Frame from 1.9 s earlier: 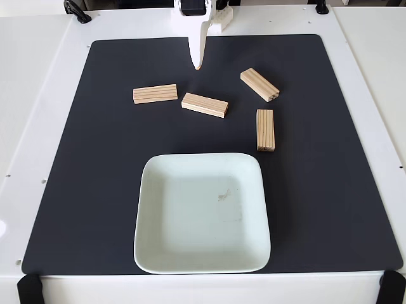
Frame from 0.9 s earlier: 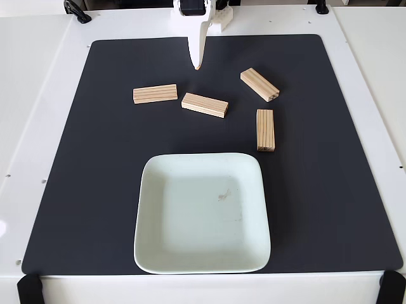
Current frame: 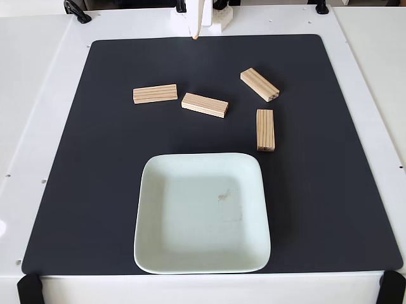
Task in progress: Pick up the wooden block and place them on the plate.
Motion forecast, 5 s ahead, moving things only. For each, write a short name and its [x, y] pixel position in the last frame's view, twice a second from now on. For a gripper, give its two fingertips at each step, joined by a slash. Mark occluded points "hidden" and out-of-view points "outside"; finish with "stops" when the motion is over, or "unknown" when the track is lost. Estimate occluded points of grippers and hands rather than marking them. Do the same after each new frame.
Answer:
wooden block: [155, 94] [155, 94] [155, 94] [155, 94] [155, 94] [155, 94] [155, 94] [155, 93] [155, 94] [167, 113] [193, 152]
gripper: [196, 43]/[196, 43] [166, 23]/[166, 23] [154, 63]/[154, 64] [150, 70]/[158, 97] [154, 80]/[162, 106] [156, 84]/[160, 111] [157, 92]/[158, 119] [159, 94]/[161, 117] [160, 97]/[161, 104] [154, 87]/[153, 90] [200, 109]/[202, 107]

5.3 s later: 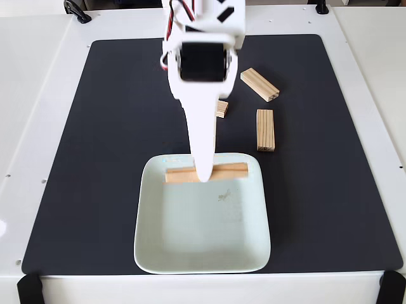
wooden block: [207, 173] [203, 230] [206, 234] [213, 231] [213, 232] [202, 221] stops
gripper: [200, 179]/[201, 181] [200, 243]/[201, 247] [196, 235]/[197, 240] [208, 235]/[209, 241] [208, 236]/[209, 243] [208, 234]/[210, 259] [207, 198]/[207, 198] [216, 98]/[216, 98] [217, 65]/[217, 65] [236, 65]/[236, 65] [236, 71]/[245, 69]

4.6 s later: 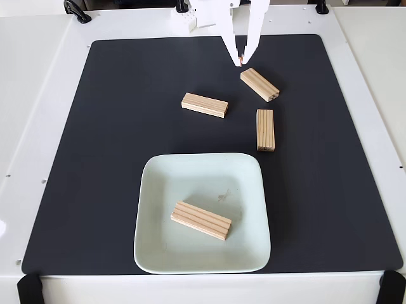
wooden block: [259, 84] [259, 84] [259, 84] [259, 84] [259, 84] [259, 84] [263, 87] [267, 89] [271, 92] [290, 90] [251, 163]
gripper: [239, 66]/[239, 66] [236, 74]/[264, 65] [230, 70]/[271, 57] [236, 78]/[275, 64] [240, 84]/[278, 70] [245, 83]/[283, 70] [244, 85]/[281, 71] [247, 90]/[257, 87] [258, 94]/[268, 92] [296, 91]/[310, 88] [254, 167]/[258, 169]

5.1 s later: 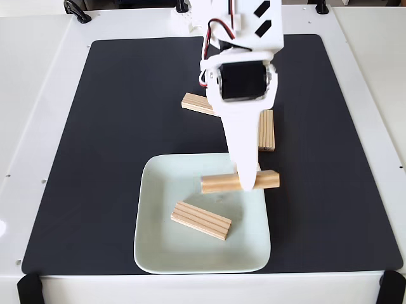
wooden block: [240, 182] [210, 199] [180, 217] [194, 222] [201, 224] [201, 245] [203, 239] stops
gripper: [245, 181]/[248, 184] [227, 221]/[228, 224] [187, 220]/[186, 224] [189, 220]/[188, 225] [204, 226]/[203, 232] [207, 226]/[207, 248] [207, 226]/[207, 235] [234, 166]/[234, 166] [252, 88]/[252, 88] [250, 81]/[250, 81] [237, 82]/[237, 82]

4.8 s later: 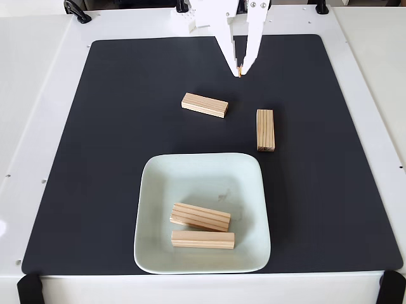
wooden block: [265, 130] [265, 130] [265, 130] [265, 130] [265, 130] [265, 130] [265, 130] [265, 130] [274, 125] [298, 115] [253, 157]
gripper: [238, 77]/[238, 77] [250, 110]/[250, 110] [255, 115]/[255, 115] [256, 117]/[283, 118] [254, 120]/[307, 123] [251, 129]/[304, 133] [251, 130]/[302, 135] [250, 132]/[293, 136] [252, 133]/[263, 134] [288, 123]/[301, 124] [256, 158]/[261, 161]

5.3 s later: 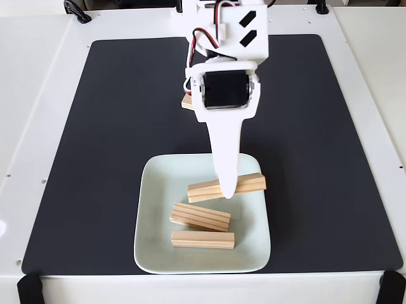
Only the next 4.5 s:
wooden block: [226, 187] [199, 190] [197, 199] [198, 203] [198, 207] [200, 218] stops
gripper: [226, 191]/[228, 195] [198, 193]/[199, 198] [197, 200]/[198, 206] [197, 203]/[198, 210] [197, 204]/[199, 222] [203, 195]/[206, 212] [216, 115]/[216, 115] [208, 84]/[208, 84] [207, 82]/[207, 82] [190, 76]/[190, 76]

